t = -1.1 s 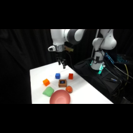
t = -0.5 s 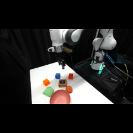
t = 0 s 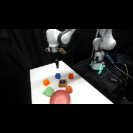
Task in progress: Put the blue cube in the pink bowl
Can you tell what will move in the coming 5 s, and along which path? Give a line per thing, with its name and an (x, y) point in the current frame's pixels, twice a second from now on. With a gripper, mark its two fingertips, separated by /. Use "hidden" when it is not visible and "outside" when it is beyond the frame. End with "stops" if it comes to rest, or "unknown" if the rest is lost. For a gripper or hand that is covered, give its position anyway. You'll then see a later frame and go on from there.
blue cube: (58, 76) (58, 76) (58, 76) (58, 76) (58, 76) (58, 74) (58, 72) (57, 68) (56, 67) (56, 72) (57, 79)
gripper: (57, 64)/(58, 68) (56, 66)/(55, 70) (57, 70)/(56, 74) (58, 72)/(57, 76) (58, 74)/(58, 78) (58, 75)/(58, 77) (58, 73)/(58, 75) (58, 67)/(58, 69) (57, 66)/(57, 69) (56, 71)/(57, 73) (57, 78)/(59, 81)

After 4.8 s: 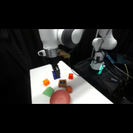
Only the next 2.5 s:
blue cube: (56, 75) (59, 86) (60, 94) (61, 98) (62, 98) (62, 99)
gripper: (56, 74)/(58, 77) (58, 84)/(61, 88) (59, 92)/(62, 96) (60, 95)/(63, 100) (56, 93)/(62, 101) (55, 86)/(61, 94)

